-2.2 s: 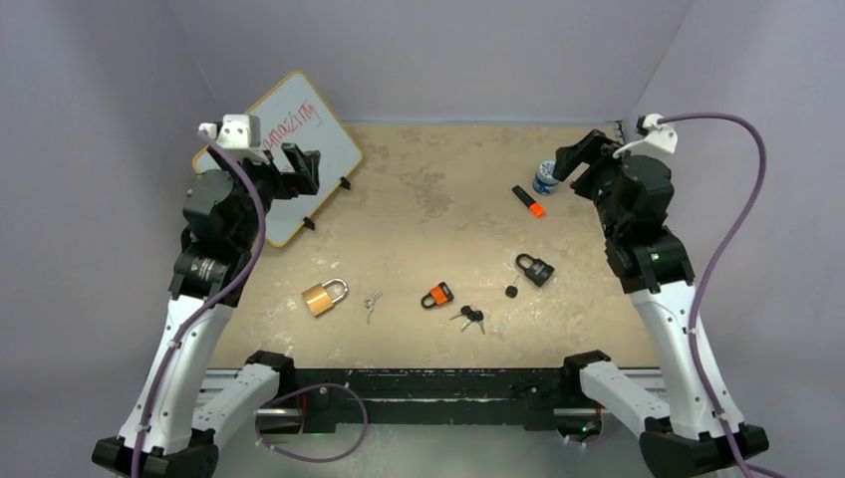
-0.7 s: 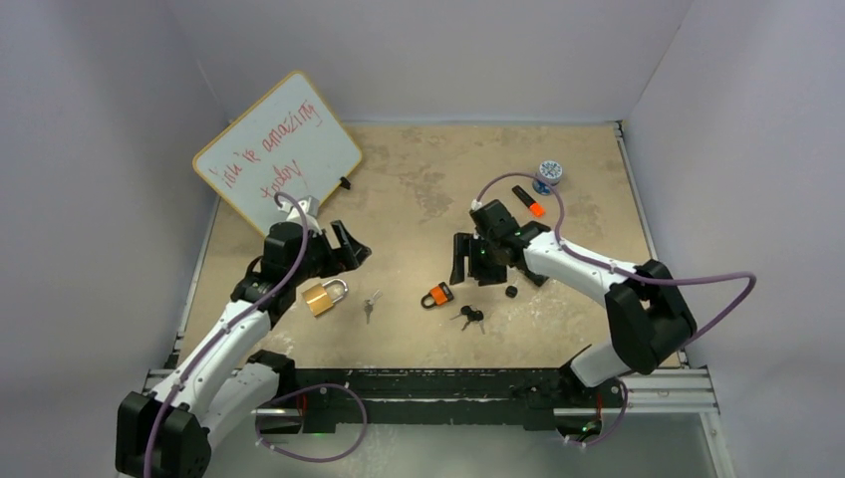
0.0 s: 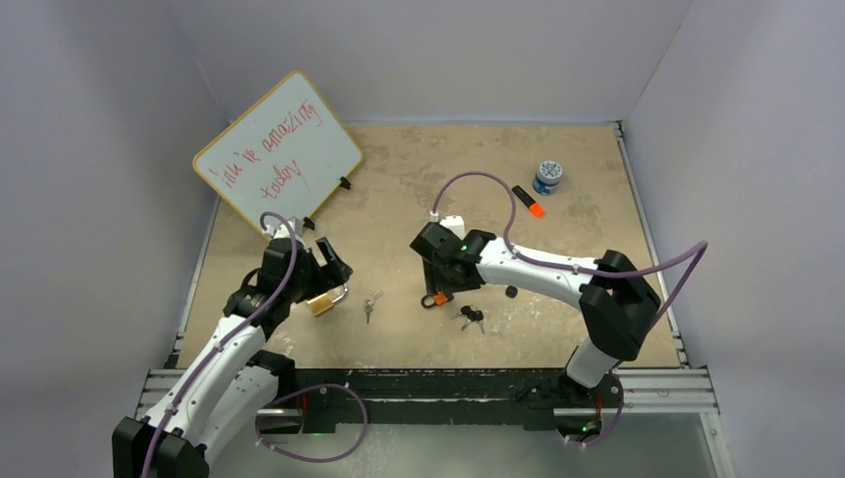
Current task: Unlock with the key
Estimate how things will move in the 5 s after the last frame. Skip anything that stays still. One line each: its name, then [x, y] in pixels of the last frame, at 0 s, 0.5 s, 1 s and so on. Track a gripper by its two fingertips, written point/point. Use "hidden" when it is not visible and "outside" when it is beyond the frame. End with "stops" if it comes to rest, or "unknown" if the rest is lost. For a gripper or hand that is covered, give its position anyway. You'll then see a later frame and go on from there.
robot's left gripper: [321, 283]/[350, 270] [327, 286]/[355, 274] [327, 285]/[356, 273] [328, 285]/[357, 273] [329, 284]/[358, 272] [329, 283]/[358, 271] [330, 283]/[359, 271] [350, 267]/[376, 258] [375, 265]/[395, 257] stops
robot's right gripper: [437, 289]/[462, 285] [469, 304]/[485, 301] [465, 313]/[481, 306] [462, 304]/[471, 298] [464, 303]/[471, 300] [466, 303]/[482, 301] [468, 300]/[475, 297] [473, 292]/[480, 291] [469, 292]/[483, 289] [471, 295]/[483, 294] [470, 299]/[484, 299]

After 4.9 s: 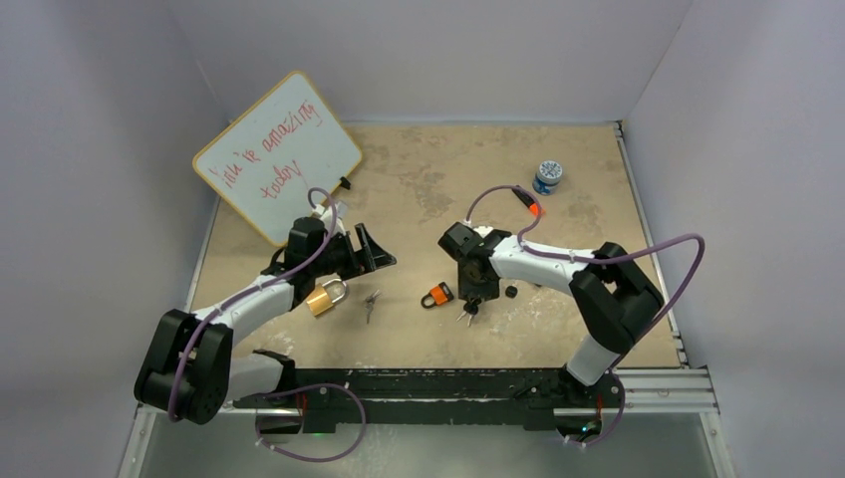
bunch of black-headed keys: [470, 309] [469, 307] [467, 295] [459, 285] [459, 283] [452, 256] [443, 221] [442, 222] [444, 219] [444, 227] [438, 226]
robot's left gripper: [374, 267]/[394, 260] [374, 269]/[395, 262] [400, 264]/[417, 256] [439, 259]/[449, 254] [454, 263]/[456, 262] [453, 247]/[455, 247] [449, 194]/[450, 196] stops
robot's right gripper: [469, 298]/[484, 298] [472, 301]/[480, 301] [466, 284]/[473, 284] [456, 279]/[462, 279] [454, 277]/[460, 276] [439, 263]/[464, 258] [442, 214]/[455, 208] [435, 214]/[444, 208] [437, 221]/[445, 215] [447, 213]/[461, 205] [439, 216]/[442, 214]

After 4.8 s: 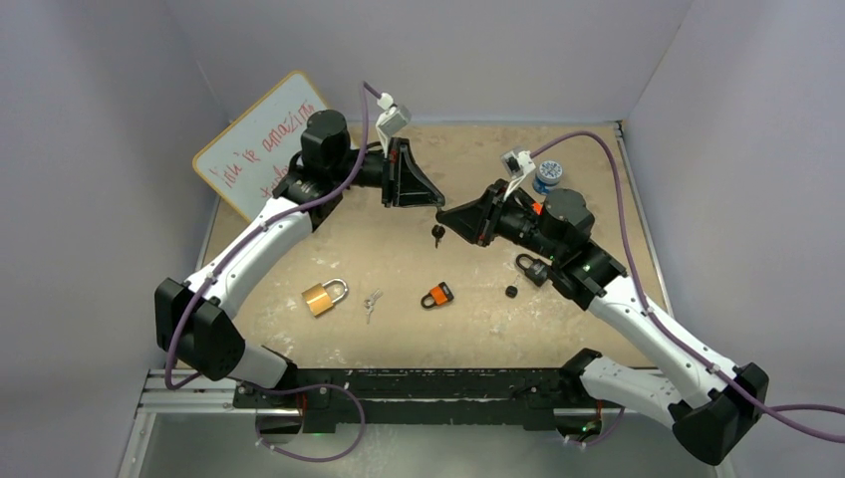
orange and black padlock: [437, 296] [437, 296] [437, 296] [437, 296] [438, 293] [442, 280] [444, 280] [442, 277] [423, 273] stops
bunch of black-headed keys: [438, 226] [437, 227] [451, 229] [491, 253] [505, 263] [506, 263] [505, 267] [497, 269] [464, 294] [457, 307] [456, 309]
robot's left gripper: [445, 199]/[445, 200] [446, 197]/[446, 198] [440, 176]/[449, 187] [436, 282]/[460, 267] [444, 307]/[469, 285] [436, 286]/[463, 268] [435, 286]/[460, 277] [436, 287]/[454, 283] [421, 282]/[438, 274] stops
robot's right gripper: [440, 215]/[443, 213] [437, 216]/[437, 216] [447, 212]/[447, 212] [496, 244]/[496, 244] [509, 252]/[509, 252] [510, 255]/[510, 255] [510, 258]/[510, 258] [499, 258]/[499, 258] [462, 287]/[462, 287] [455, 300]/[455, 300] [454, 302]/[454, 302]

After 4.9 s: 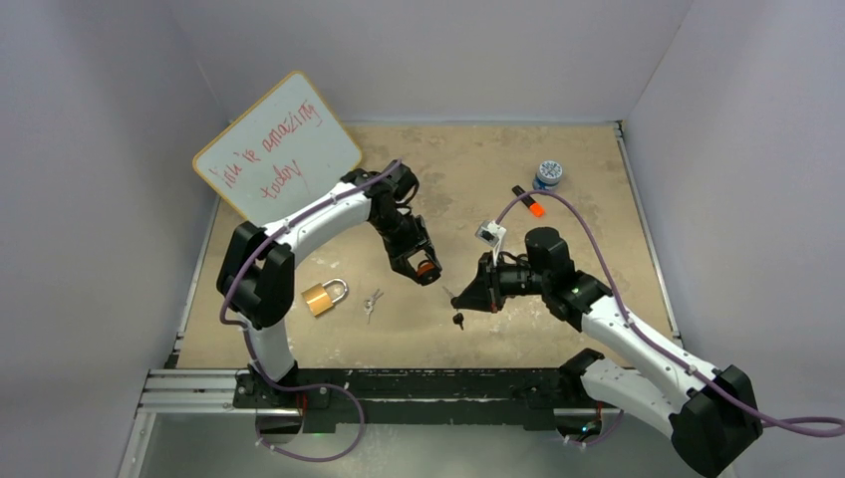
orange and black padlock: [425, 269] [424, 269] hidden hidden hidden [449, 268] [455, 283] [456, 292] stops
bunch of black-headed keys: [456, 309] [456, 309] [463, 298] [474, 281] [484, 268] [479, 274] [475, 281] [475, 283] [480, 279] [489, 278] [499, 297]
robot's left gripper: [423, 280]/[439, 269] [422, 281]/[439, 270] [423, 279]/[439, 268] [413, 267]/[430, 259] [415, 265]/[432, 271] [448, 260]/[459, 274] [460, 280]/[468, 296] [449, 279]/[464, 311] [429, 249]/[457, 276] [416, 255]/[449, 249] [433, 285]/[467, 276]
robot's right gripper: [454, 302]/[454, 302] [454, 301]/[454, 301] [453, 300]/[453, 300] [465, 275]/[465, 275] [492, 255]/[492, 255] [477, 265]/[477, 265] [472, 273]/[472, 273] [471, 279]/[471, 279] [479, 266]/[479, 266] [490, 269]/[490, 269] [505, 291]/[505, 291]

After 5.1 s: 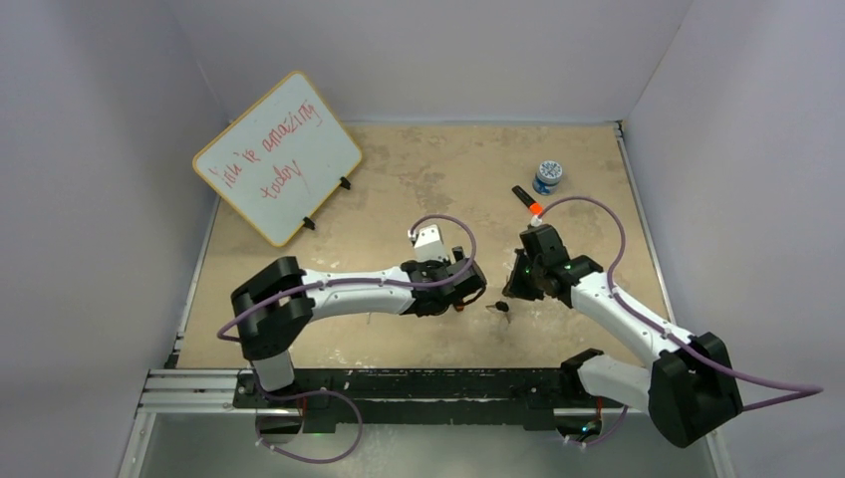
orange and black padlock: [456, 300] hidden hidden hidden [431, 213] [432, 213] [427, 222] stops
bunch of black-headed keys: [502, 302] [506, 301] hidden [469, 284] [460, 282] [453, 272] [445, 268] [443, 272] [442, 271] stops
robot's left gripper: [431, 289]/[464, 279] [453, 302]/[467, 299] [457, 298]/[467, 298] [438, 247]/[448, 248] [434, 223]/[438, 218] [428, 231]/[428, 226] [425, 237]/[425, 232] stops
robot's right gripper: [506, 291]/[506, 291] [510, 286]/[510, 286] [509, 289]/[509, 289] [470, 279]/[470, 279] [460, 279]/[460, 279] [457, 260]/[457, 260] [448, 263]/[448, 263] [444, 263]/[444, 263] stops

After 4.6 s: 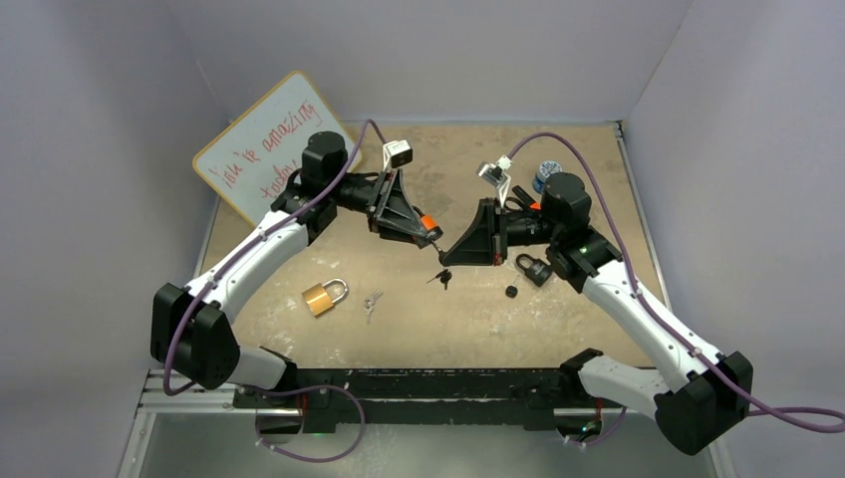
orange and black padlock: [426, 224] [423, 222] [419, 220] [417, 219] [413, 221] [410, 221] [409, 223] [411, 220] [415, 215] stops
bunch of black-headed keys: [442, 268] [438, 265] [434, 262] [433, 260] [431, 257] [430, 252] [435, 245] [436, 243] [438, 237] [442, 233] [445, 237]
robot's right gripper: [443, 258]/[443, 258] [439, 259]/[439, 259] [434, 250]/[434, 250] [431, 248]/[431, 248] [429, 245]/[429, 245] [426, 239]/[426, 239] [426, 239]/[426, 239] [430, 225]/[430, 225] [436, 235]/[441, 230] [427, 209]/[433, 205] [426, 210]/[428, 209]

